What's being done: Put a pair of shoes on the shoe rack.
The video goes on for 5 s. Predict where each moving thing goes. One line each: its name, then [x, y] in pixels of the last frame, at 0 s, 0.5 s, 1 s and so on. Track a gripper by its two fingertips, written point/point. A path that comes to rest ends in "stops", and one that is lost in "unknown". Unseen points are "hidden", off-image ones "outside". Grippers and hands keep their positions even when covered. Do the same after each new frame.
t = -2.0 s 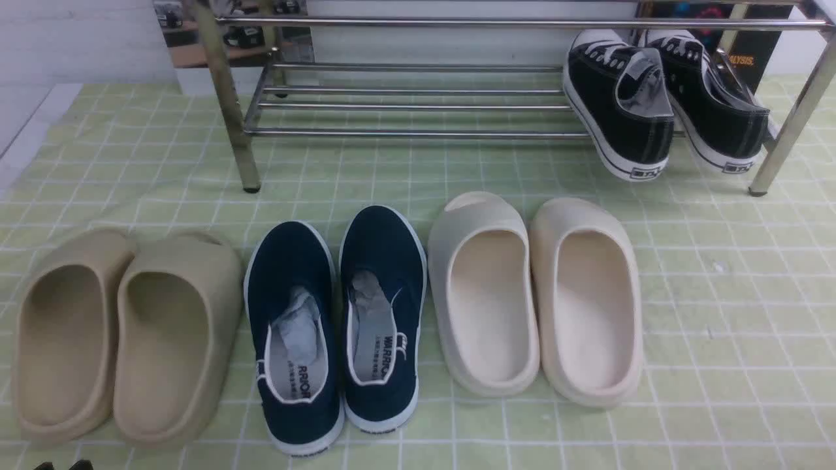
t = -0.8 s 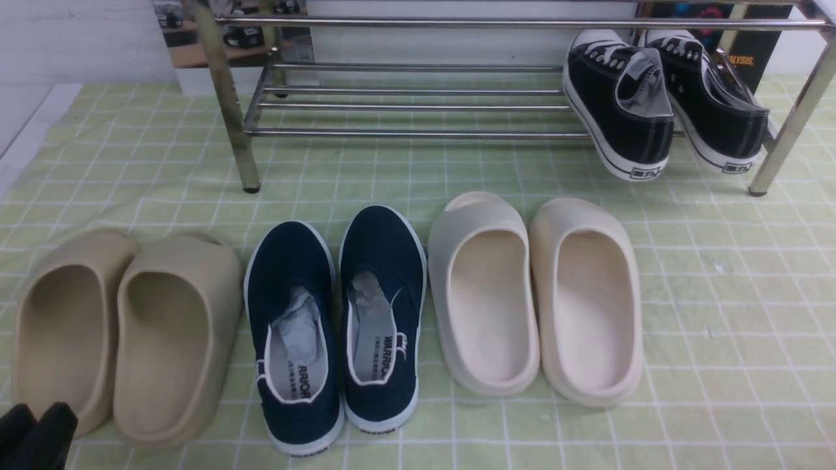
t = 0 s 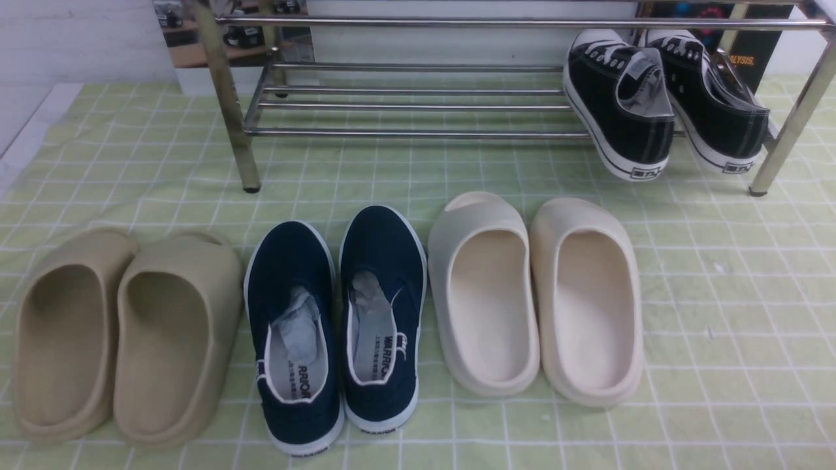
navy canvas shoe: [295, 338] [295, 338] [295, 338] [296, 337] [308, 273] [326, 194] [356, 121] [371, 83] [373, 87] stops
robot's left gripper: outside [9, 334]/[42, 317] [261, 358]/[279, 354] [262, 358]/[306, 349] [269, 314]/[273, 314] [304, 180]/[307, 180] [354, 103]/[356, 103] [361, 75]/[365, 74] [332, 75]/[372, 68] [247, 49]/[302, 44] [297, 309]/[342, 295]

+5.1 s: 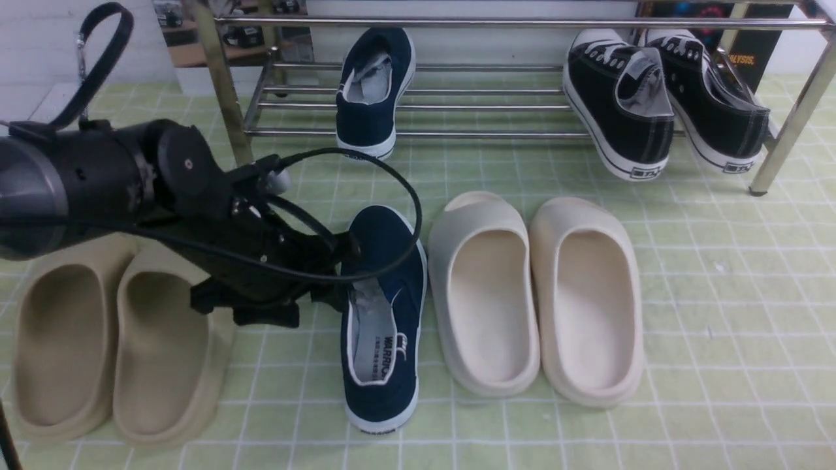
navy canvas shoe: [383, 319] [379, 321] [375, 323] [390, 286] [425, 234] [463, 176] [479, 134] [479, 109] [469, 90] [457, 84] [450, 82]
cream slipper: [485, 292] [485, 292] [485, 292] [485, 292] [485, 292] [492, 267] [497, 248] stops
robot's left gripper: [305, 315]/[348, 299] [343, 335]/[370, 325] [360, 339]/[361, 339] [354, 288]/[355, 287] [400, 253]/[401, 253] [448, 188]/[449, 188] [465, 133]/[466, 133] [468, 116]/[469, 116] [458, 103]/[459, 102] [460, 95]/[461, 95] [444, 88]/[445, 88]

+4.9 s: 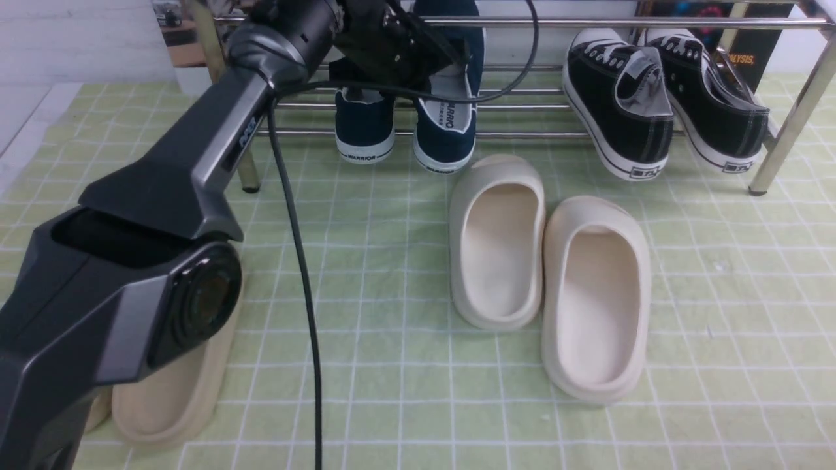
navy canvas shoe: [448, 80] [452, 93] [449, 103] stops
robot's left gripper: [442, 85]/[443, 85] [435, 82]/[459, 76] [417, 51]/[448, 47] outside [105, 225]/[105, 225] [118, 392]/[118, 392] [141, 419]/[141, 419] outside stops

